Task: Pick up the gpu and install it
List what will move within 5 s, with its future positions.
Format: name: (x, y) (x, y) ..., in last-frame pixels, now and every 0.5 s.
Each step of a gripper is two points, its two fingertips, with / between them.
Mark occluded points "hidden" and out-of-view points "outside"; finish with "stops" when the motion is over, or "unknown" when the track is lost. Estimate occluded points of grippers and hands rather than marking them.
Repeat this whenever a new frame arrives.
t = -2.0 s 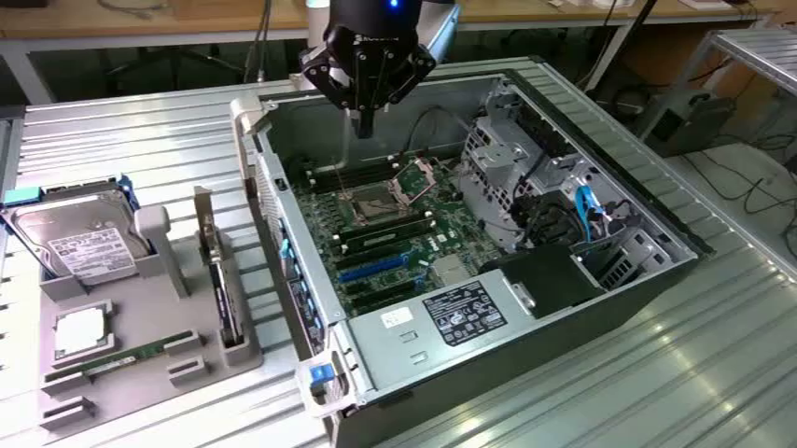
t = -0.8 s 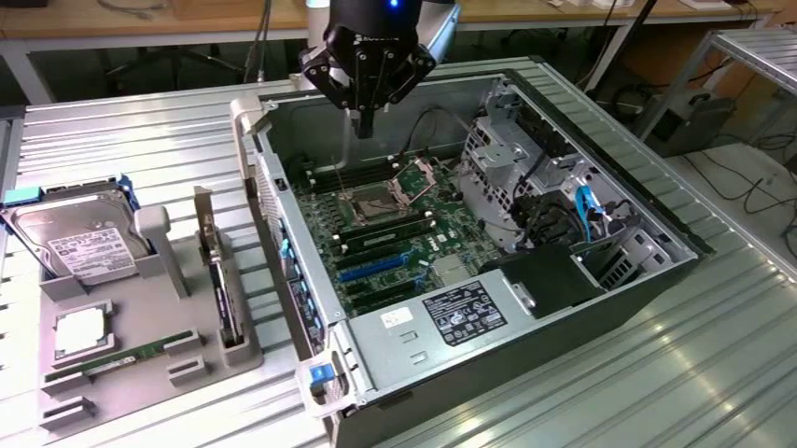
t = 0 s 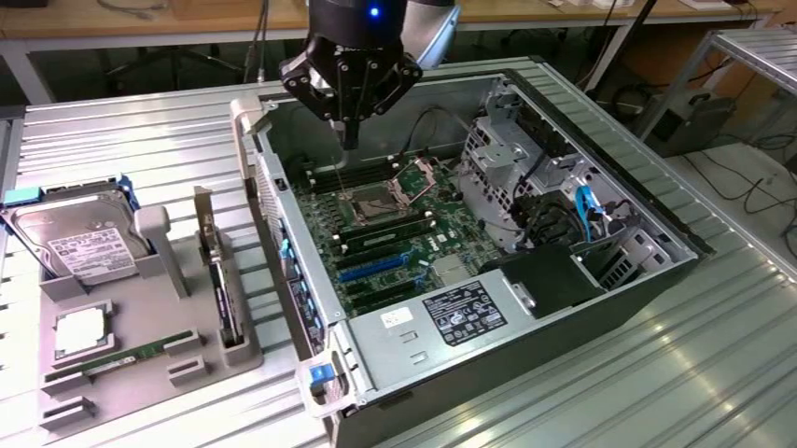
gripper: (419, 142)/(419, 142) (404, 148)/(403, 148) (379, 155)/(379, 155) (359, 162)/(358, 162) (335, 173)/(335, 173) (310, 185)/(309, 185) (287, 198)/(286, 198) (286, 198)/(285, 198) (286, 198)/(285, 198) (289, 198)/(282, 199) (302, 198)/(269, 201)

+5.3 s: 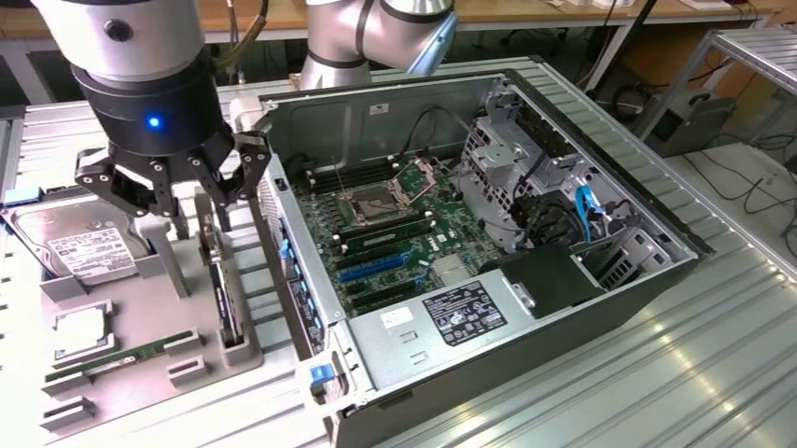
gripper: (302, 205)/(270, 207) (305, 233)/(275, 237) (306, 240)/(276, 244) (306, 247)/(277, 250) (306, 253)/(277, 257) (304, 260)/(275, 263) stops

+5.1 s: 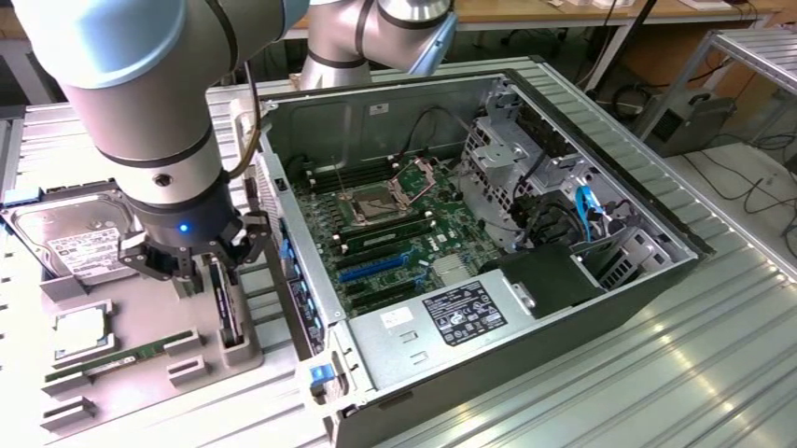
graphics card with black fan: (219, 279) (219, 279) (218, 279) (218, 279) (218, 279) (218, 279) (218, 278) (216, 272) (213, 264) (209, 252) (206, 239)
gripper: (302, 263)/(275, 266) (299, 263)/(278, 266) (296, 264)/(281, 266) (295, 264)/(281, 266) (295, 264)/(281, 266) (295, 264)/(281, 266) (295, 263)/(281, 265) (294, 257)/(280, 259) (293, 249)/(278, 251) (291, 235)/(276, 237) (289, 219)/(274, 221)

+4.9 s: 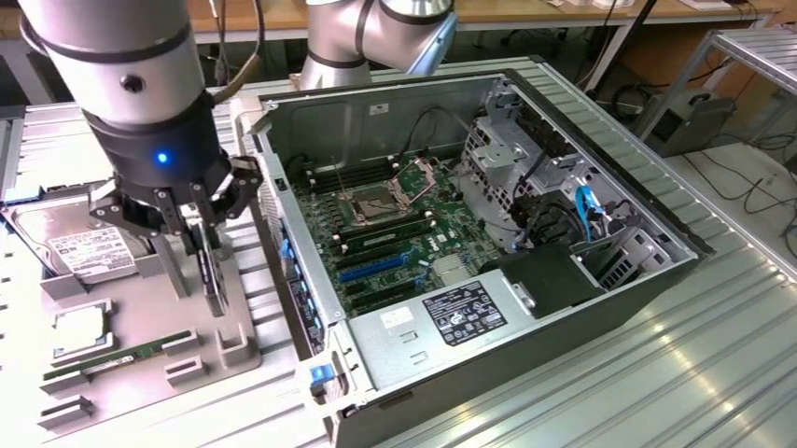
graphics card with black fan: (205, 241) (206, 228) (207, 214) (208, 201) (216, 187) (235, 168) (270, 161) (302, 155) (331, 151) (356, 149) (382, 147)
gripper: (290, 223)/(274, 225) (288, 206)/(272, 208) (289, 189)/(271, 191) (297, 173)/(279, 176) (315, 155)/(296, 157) (336, 137)/(317, 138) (360, 129)/(341, 130) (385, 127)/(367, 128) (410, 125)/(393, 126) (435, 125)/(418, 127) (456, 130)/(441, 131)

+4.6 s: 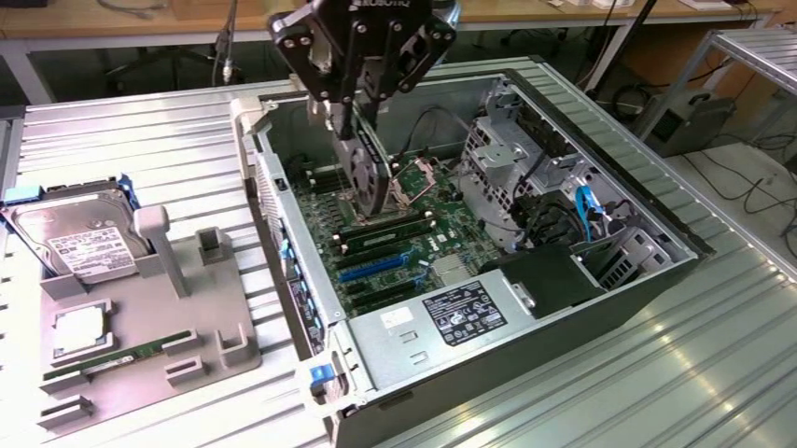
graphics card with black fan: (361, 148) (387, 147) (412, 145) (428, 144) (441, 146) stops
gripper: (439, 126)/(422, 128) (463, 132)/(448, 133) (484, 135)/(470, 136) (502, 139)/(488, 140) (518, 145)/(505, 146) stops

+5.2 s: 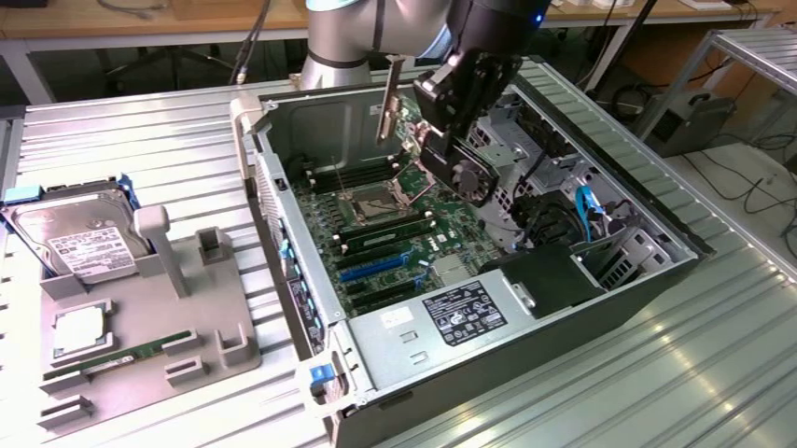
graphics card with black fan: (440, 148) (438, 150) (436, 152) (433, 154) (432, 157) (431, 159) (429, 162) (428, 164) (428, 167) (428, 171) (428, 174)
gripper: (517, 149)/(507, 153) (516, 150)/(507, 155) (514, 152)/(507, 158) (513, 153)/(508, 160) (512, 155)/(508, 163) (511, 156)/(509, 165) (510, 158)/(509, 167) (509, 160)/(509, 169) stops

